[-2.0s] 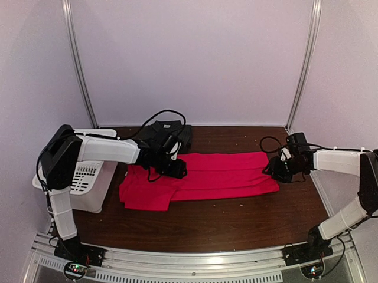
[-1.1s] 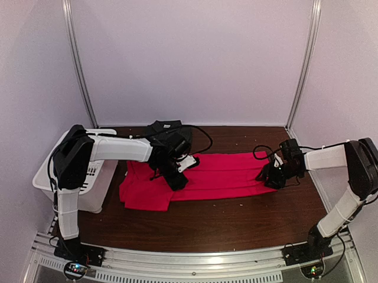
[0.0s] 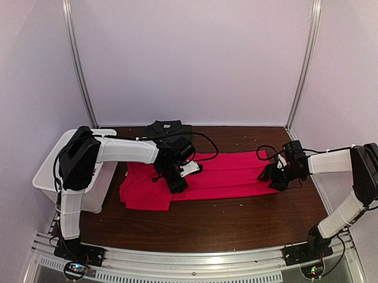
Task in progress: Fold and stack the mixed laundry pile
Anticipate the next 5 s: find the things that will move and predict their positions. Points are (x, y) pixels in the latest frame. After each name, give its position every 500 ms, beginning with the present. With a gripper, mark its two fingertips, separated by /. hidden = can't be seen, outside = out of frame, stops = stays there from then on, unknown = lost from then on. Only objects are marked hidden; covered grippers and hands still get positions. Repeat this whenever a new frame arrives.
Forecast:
robot's left gripper: (176, 178)/(181, 192) (171, 161)/(178, 172) (147, 159)/(159, 166) (128, 204)/(138, 205) (125, 207)/(134, 207) (125, 207)/(134, 207) (130, 207)/(132, 207) (138, 182)/(138, 182) (142, 157)/(142, 157) (151, 150)/(151, 150) (153, 152)/(153, 152)
robot's right gripper: (258, 178)/(268, 185) (259, 179)/(271, 186) (252, 171)/(262, 176) (201, 187)/(209, 189) (178, 199)/(186, 199) (168, 202)/(177, 202) (165, 204)/(170, 205) (170, 196)/(170, 196) (173, 172)/(173, 172) (178, 170)/(178, 170) (180, 169)/(180, 169)

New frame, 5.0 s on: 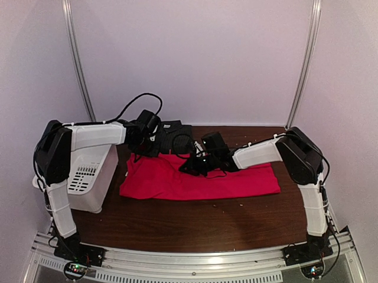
red shirt: (200, 176) (200, 176) (200, 176) (200, 176) (200, 176) (200, 176) (205, 184) (213, 199) (214, 200) (218, 201) (236, 196)
robot's left gripper: (153, 153)/(153, 153) (156, 157)/(156, 157) (153, 158)/(153, 158) (154, 174)/(155, 173) (144, 160)/(156, 161) (155, 174)/(163, 176) (156, 183)/(165, 185) (164, 183)/(175, 187) (155, 145)/(167, 147) (130, 139)/(143, 139) (126, 141)/(140, 141)
robot's right gripper: (181, 169)/(181, 169) (186, 168)/(188, 170) (183, 162)/(187, 164) (176, 171)/(178, 172) (197, 148)/(201, 150) (220, 165)/(225, 165) (229, 182)/(233, 183) (242, 192)/(250, 194) (203, 165)/(211, 164) (160, 188)/(167, 183) (199, 177)/(207, 174)

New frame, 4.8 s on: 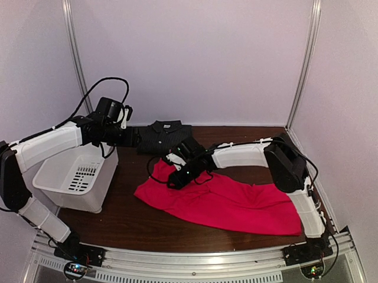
red shirt: (221, 201) (252, 190) (258, 176) (261, 176) (258, 177) (239, 181) (222, 184) stops
robot's left gripper: (128, 140)/(141, 140) (126, 141)/(140, 141) (124, 144)/(137, 144) (131, 151)/(144, 152) (133, 152)/(146, 154) (132, 153)/(145, 154) (155, 167)/(166, 171) (188, 209)/(191, 212) (191, 220)/(194, 223) (176, 222)/(182, 227) (179, 220)/(184, 224)
robot's right gripper: (171, 186)/(178, 182) (216, 161)/(223, 161) (230, 134)/(237, 136) (246, 124)/(255, 126) (249, 188)/(255, 189) (202, 183)/(208, 184) (206, 169)/(213, 170) (234, 213)/(238, 214) (226, 216)/(231, 217) (249, 222)/(255, 224) (248, 229)/(253, 231)

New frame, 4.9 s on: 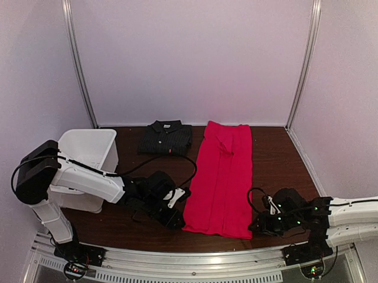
red shirt: (222, 184) (222, 184) (222, 187) (222, 188) (222, 189) (223, 184) (224, 173) (224, 166) (224, 164) stops
robot's left gripper: (179, 221)/(184, 225) (183, 222)/(187, 224) (182, 233)/(182, 234) (178, 231)/(184, 234) (186, 237)/(186, 238) (192, 222)/(193, 222) (199, 189)/(199, 189) (200, 162)/(201, 162) (201, 157)/(201, 157) (193, 157)/(200, 158) (188, 153)/(194, 155)
robot's right gripper: (248, 229)/(254, 231) (244, 229)/(249, 231) (245, 236)/(245, 236) (248, 238)/(248, 238) (247, 241)/(247, 241) (245, 221)/(245, 221) (253, 194)/(253, 194) (252, 167)/(252, 167) (249, 161)/(249, 161) (247, 153)/(254, 156) (241, 161)/(247, 164)

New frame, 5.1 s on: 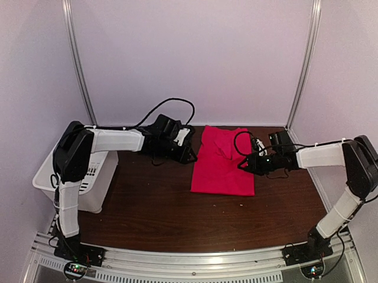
red shirt: (224, 163) (224, 163) (222, 185) (218, 192) (217, 193) (217, 193) (217, 193) (217, 186) (217, 178) (213, 189) (207, 206)
robot's left gripper: (191, 158)/(197, 160) (199, 180)/(203, 181) (197, 211)/(201, 213) (179, 221)/(185, 225) (182, 235)/(188, 238) (184, 238)/(184, 239) (185, 232)/(185, 232) (188, 179)/(188, 179) (192, 170)/(192, 170) (175, 199)/(175, 199) (166, 201)/(166, 201)
robot's right gripper: (238, 166)/(244, 169) (236, 180)/(241, 182) (240, 206)/(245, 208) (251, 217)/(256, 219) (248, 229)/(254, 232) (251, 233)/(251, 233) (252, 226)/(252, 226) (251, 180)/(251, 180) (239, 166)/(239, 166) (231, 202)/(231, 202) (237, 204)/(237, 204)

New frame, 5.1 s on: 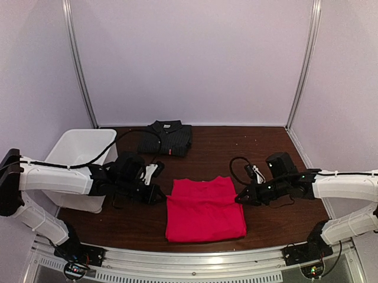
red shirt: (205, 210) (205, 206) (206, 201) stops
robot's left gripper: (166, 199)/(166, 199) (167, 185)/(167, 185) (169, 177)/(169, 177) (167, 178)/(171, 178) (164, 161)/(175, 165) (200, 157)/(208, 164) (221, 174)/(226, 181) (223, 176)/(224, 178) (217, 173)/(221, 175) (182, 151)/(189, 153) (172, 162)/(180, 164)
robot's right gripper: (235, 200)/(236, 200) (236, 185)/(236, 185) (235, 174)/(235, 174) (228, 168)/(233, 171) (234, 157)/(242, 159) (235, 189)/(241, 192) (233, 191)/(238, 193) (236, 199)/(236, 199) (235, 195)/(239, 196) (231, 176)/(235, 176) (229, 178)/(233, 179)

